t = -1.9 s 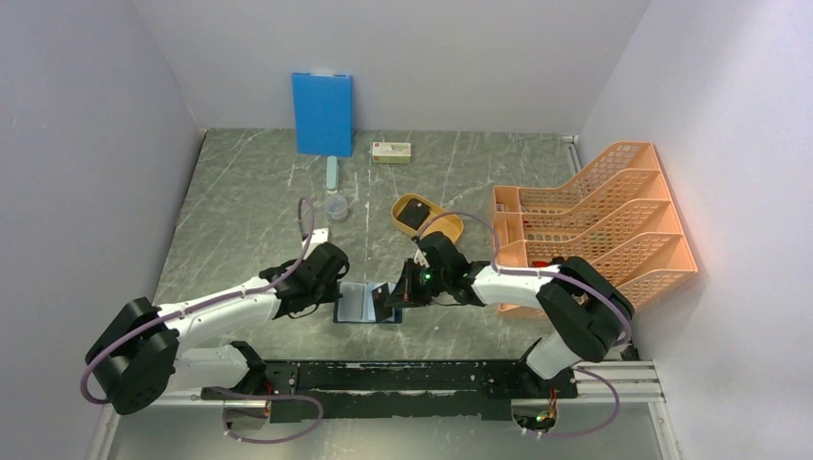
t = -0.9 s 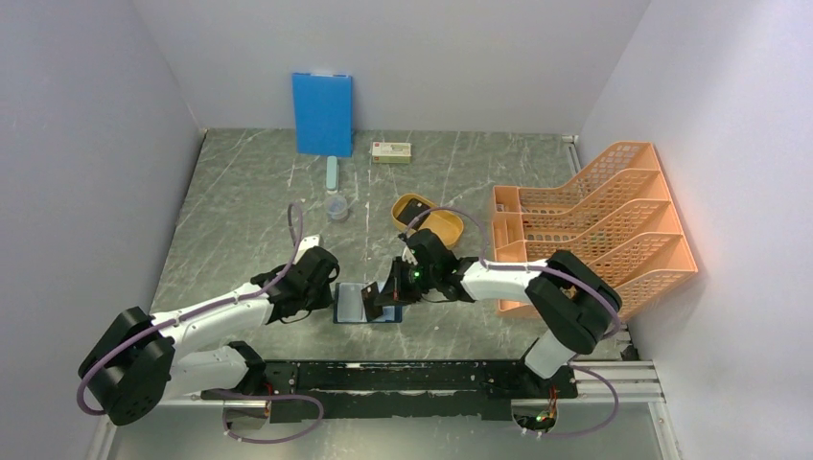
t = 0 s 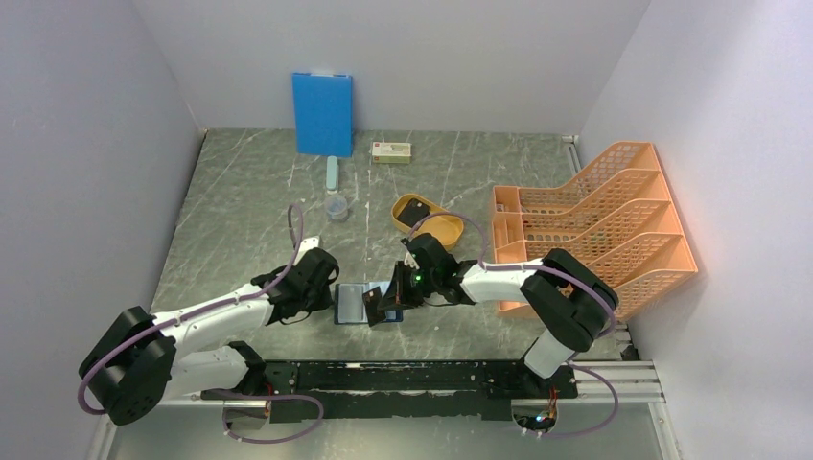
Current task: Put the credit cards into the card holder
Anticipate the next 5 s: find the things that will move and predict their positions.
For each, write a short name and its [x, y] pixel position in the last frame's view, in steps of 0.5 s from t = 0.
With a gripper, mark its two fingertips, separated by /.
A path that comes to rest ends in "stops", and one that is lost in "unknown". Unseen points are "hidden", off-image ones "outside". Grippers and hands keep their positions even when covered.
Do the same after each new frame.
robot's right gripper: [379, 307]/[379, 307] [379, 308]/[379, 308] [375, 308]/[375, 308] [373, 303]/[373, 303] [375, 304]/[375, 304] [378, 304]/[378, 304] [378, 302]/[378, 302] [374, 303]/[374, 303] [369, 305]/[369, 305] [364, 305]/[368, 308] [358, 304]/[369, 311]

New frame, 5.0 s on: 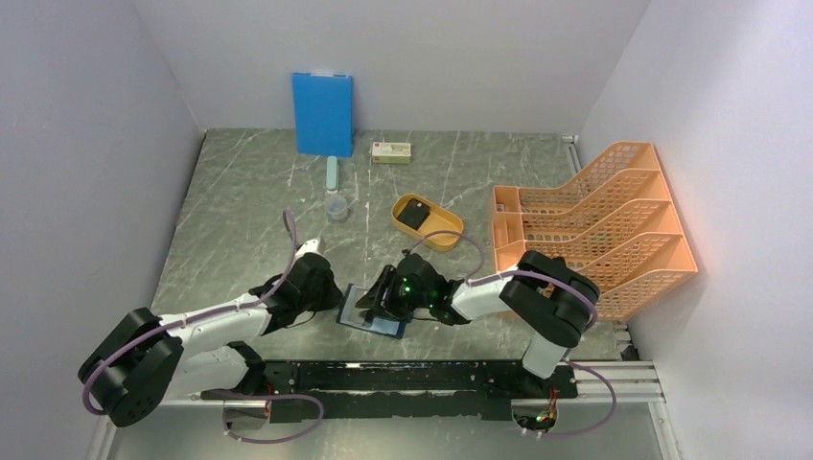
navy blue card holder: [372, 311] [370, 313] [384, 309] [384, 309] [383, 306] [382, 302] stops
robot's right gripper: [357, 304]/[368, 312] [348, 303]/[366, 310] [361, 300]/[384, 303] [374, 343]/[386, 340] [383, 323]/[395, 323] [379, 301]/[397, 298] [373, 288]/[383, 288] [387, 292]/[388, 292] [390, 294]/[390, 294] [385, 297]/[385, 297] [381, 286]/[398, 283]

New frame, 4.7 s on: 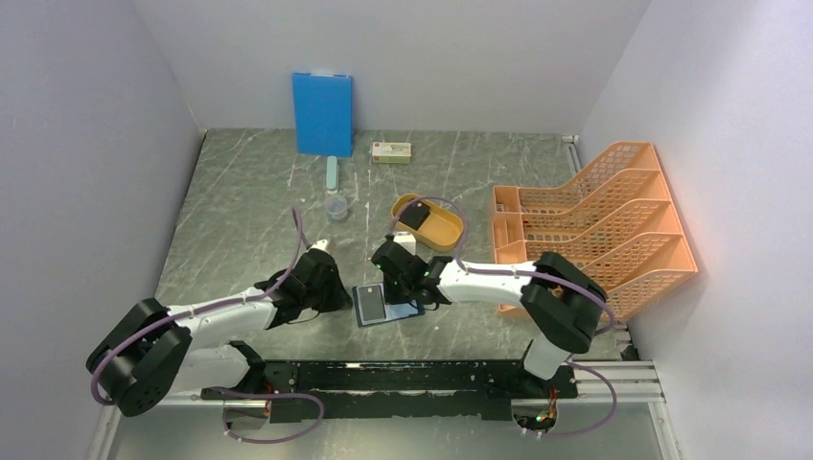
navy blue card holder: [387, 301] [387, 301] [387, 301] [389, 302] [395, 304] [380, 303] [365, 303] stops
robot's left gripper: [350, 300]/[350, 300] [329, 303]/[343, 300] [336, 307]/[350, 305] [353, 305]/[364, 303] [364, 307]/[370, 306] [348, 306]/[356, 304] [335, 302]/[343, 301] [332, 308]/[336, 307] [321, 307]/[325, 306] [319, 309]/[322, 309] [329, 306]/[330, 305]
robot's right gripper: [386, 296]/[386, 296] [397, 275]/[425, 272] [417, 282]/[428, 280] [431, 294]/[431, 294] [428, 299]/[428, 299] [413, 286]/[414, 286] [393, 282]/[393, 282] [357, 283]/[358, 283] [335, 277]/[364, 277] [397, 282]/[407, 282] [397, 305]/[400, 305]

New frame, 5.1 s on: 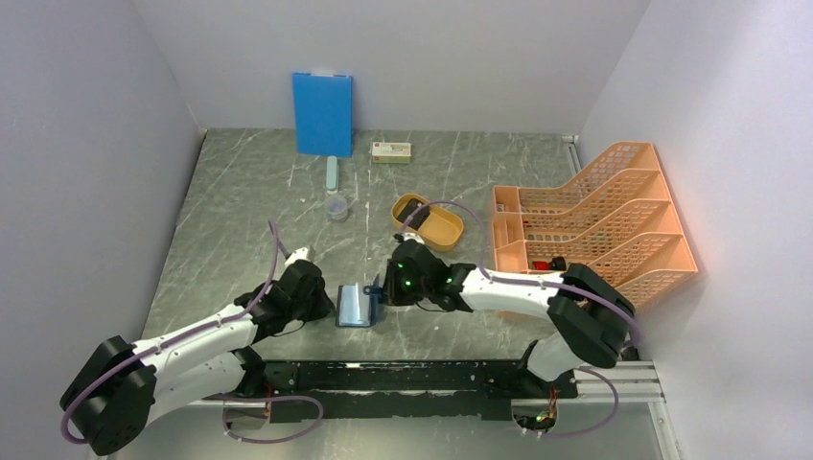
navy blue card holder: [358, 305] [351, 305] [343, 305] [338, 304] [338, 304] [339, 300] [337, 302] [337, 301] [339, 298] stops
robot's left gripper: [332, 306]/[333, 305] [330, 306]/[331, 305] [322, 293]/[322, 293] [328, 272]/[328, 272] [336, 297]/[336, 297] [337, 297]/[338, 297] [333, 296]/[333, 296] [327, 300]/[327, 300] [331, 296]/[331, 296] stops
robot's right gripper: [379, 299]/[382, 299] [353, 303]/[356, 302] [343, 302]/[346, 302] [341, 301]/[344, 301] [341, 301]/[344, 301] [354, 308]/[361, 307] [363, 311]/[373, 310] [359, 312]/[376, 312] [345, 315]/[362, 318] [342, 308]/[356, 314] [344, 308]/[349, 310]

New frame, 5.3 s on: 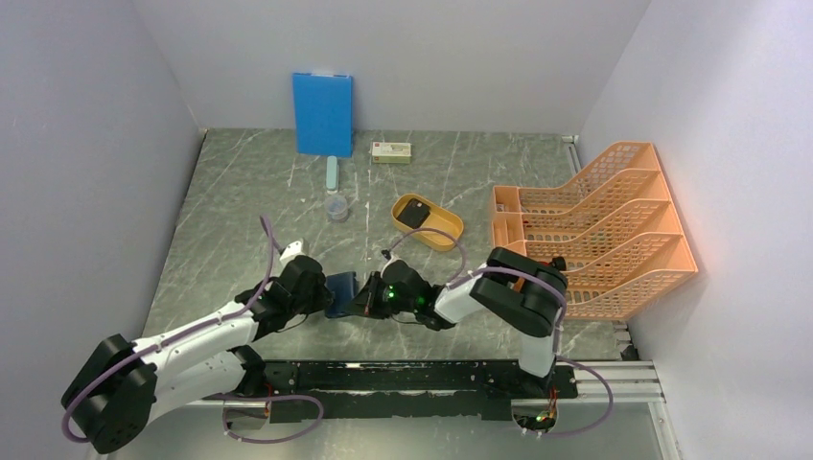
navy blue card holder: [339, 295] [371, 226] [389, 194] [381, 204] [378, 205] [376, 207] [362, 210] [359, 236] [366, 264] stops
robot's left gripper: [331, 295]/[331, 295] [294, 221]/[322, 209] [327, 191]/[356, 181] [348, 200]/[371, 196] [357, 211]/[376, 208] [364, 206]/[374, 204] [356, 203]/[358, 202] [357, 233]/[360, 234] [358, 260]/[360, 263] stops
robot's right gripper: [346, 309]/[347, 309] [372, 237]/[374, 236] [407, 209]/[408, 208] [397, 214]/[398, 213] [394, 215]/[395, 215] [393, 219]/[393, 218] [367, 233]/[397, 206] [400, 240]/[426, 208] [402, 266]/[414, 241] [397, 250]/[406, 236] [395, 246]/[401, 237]

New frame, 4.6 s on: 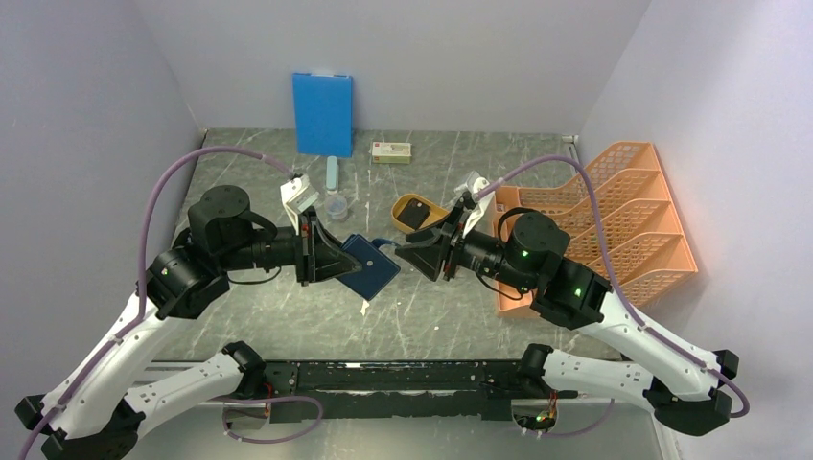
navy blue card holder: [367, 267] [367, 267] [366, 267] [366, 267] [366, 267] [367, 251] stops
robot's left gripper: [360, 260]/[361, 263] [360, 260]/[361, 263] [359, 261]/[360, 263] [359, 261]/[360, 263] [359, 261]/[360, 263] [361, 243]/[363, 245] stops
robot's right gripper: [397, 247]/[405, 235] [394, 246]/[398, 239] [393, 245]/[394, 244] [392, 246]/[396, 241] [392, 245]/[392, 245] [386, 237]/[386, 237] [381, 238]/[381, 238] [378, 240]/[378, 240] [375, 240]/[375, 240] [373, 241]/[373, 241] [368, 242]/[368, 242]

